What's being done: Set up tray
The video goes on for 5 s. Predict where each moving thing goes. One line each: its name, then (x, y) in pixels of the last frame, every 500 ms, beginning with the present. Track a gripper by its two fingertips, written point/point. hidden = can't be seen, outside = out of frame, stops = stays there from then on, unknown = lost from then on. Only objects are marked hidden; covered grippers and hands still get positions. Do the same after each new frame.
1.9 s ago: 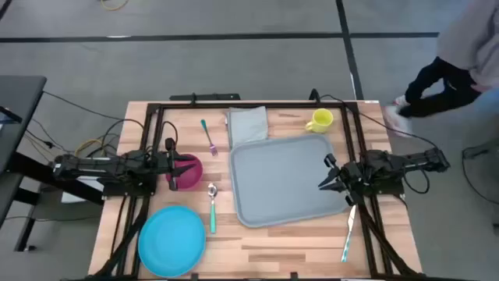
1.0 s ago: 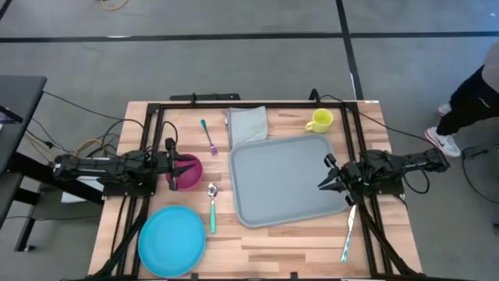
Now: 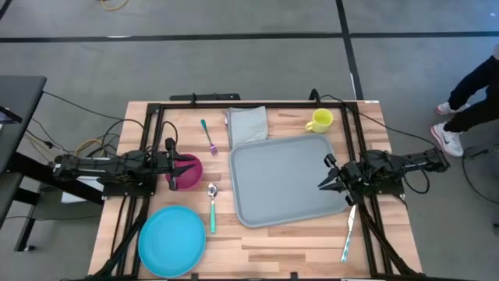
robot's left gripper: (196, 160)/(196, 164) (196, 160)/(196, 164) (196, 160)/(196, 164) (196, 164)/(196, 168) (194, 158)/(194, 162) (192, 152)/(193, 159) (191, 147)/(193, 154) stops
robot's right gripper: (319, 189)/(318, 187) (319, 189)/(318, 187) (319, 189)/(318, 187) (319, 189)/(318, 187) (319, 189)/(318, 187) (318, 182)/(318, 180) (324, 173)/(323, 171) (321, 161)/(321, 159) (334, 132)/(335, 130) (321, 130)/(326, 122) (298, 190)/(298, 184)

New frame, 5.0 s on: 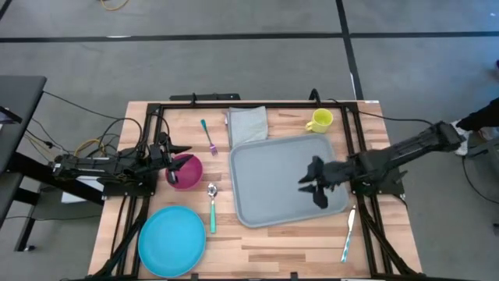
gray tray: (287, 180) (287, 180) (283, 185) (280, 188) (279, 188) (275, 190) (274, 200) (272, 209) (271, 211) (270, 213) (270, 215)
robot's right gripper: (298, 190)/(298, 184) (294, 204)/(294, 198) (293, 198)/(293, 198) (283, 209)/(283, 209) (287, 198)/(287, 198) (296, 189)/(296, 189) (293, 211)/(293, 211) (288, 212)/(288, 212) (252, 198)/(252, 198) (239, 211)/(239, 211) (239, 217)/(239, 217)

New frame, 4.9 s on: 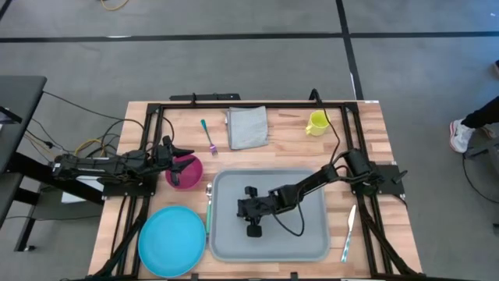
yellow mug: (318, 123) (318, 123) (318, 123) (318, 123) (318, 123) (318, 123) (318, 123) (320, 122) (321, 131) (317, 159) (311, 191)
robot's right gripper: (239, 217)/(239, 217) (241, 208)/(241, 208) (241, 187)/(241, 187) (273, 155)/(274, 150) (306, 134)/(309, 124) (312, 128)/(316, 119) (315, 133)/(319, 125) (318, 131)/(319, 126) (326, 134)/(326, 134) (317, 167)/(317, 167) (312, 203)/(312, 202)

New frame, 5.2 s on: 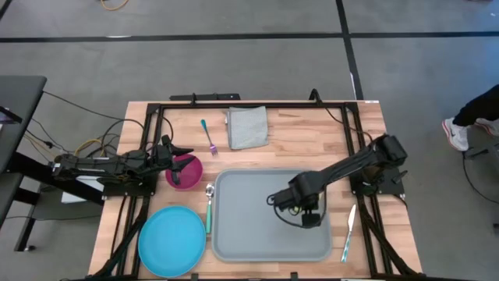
blue plate: (172, 241) (172, 241) (172, 241) (172, 241) (172, 241) (172, 241) (172, 241) (172, 241) (172, 241) (172, 241) (188, 241)
robot's left gripper: (194, 151)/(196, 157) (194, 151)/(196, 157) (194, 151)/(196, 157) (194, 151)/(196, 157) (191, 146)/(192, 152) (192, 154)/(193, 161) (201, 201)/(198, 208) (201, 214)/(198, 220) (201, 215)/(197, 221) stops
robot's right gripper: (310, 204)/(310, 204) (310, 198)/(310, 194) (319, 197)/(319, 193) (307, 198)/(306, 193) (293, 191)/(291, 186) (294, 194)/(293, 189) stops

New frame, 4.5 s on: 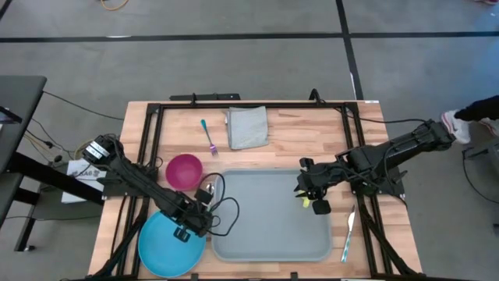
blue plate: (172, 241) (188, 241) (205, 240) (222, 240) (244, 221) (242, 225) (248, 220) stops
robot's left gripper: (202, 215)/(199, 221) (200, 218)/(197, 223) (201, 221)/(201, 221) (227, 204)/(227, 204) (244, 186)/(244, 186) (245, 192)/(245, 192) (253, 186)/(253, 187) (256, 184)/(255, 188) (229, 158)/(229, 163) (195, 160)/(196, 164) (187, 184)/(188, 189)
robot's right gripper: (296, 197)/(295, 192) (296, 197)/(295, 192) (298, 197)/(297, 193) (300, 201)/(299, 196) stops

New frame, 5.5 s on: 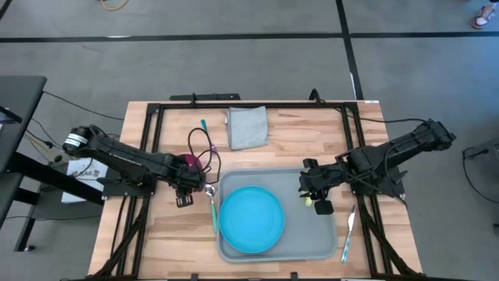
magenta bowl: (184, 172) (198, 168) (212, 164) (235, 192) (249, 214) (252, 218) stops
robot's left gripper: (186, 182)/(187, 189) (187, 182)/(188, 186) (206, 182)/(206, 182) (225, 210)/(225, 210) (232, 230)/(232, 230) (235, 231)/(233, 232) (237, 225)/(234, 228) (239, 223)/(235, 227) (223, 198)/(219, 203) (215, 190)/(212, 196) (186, 167)/(186, 174)

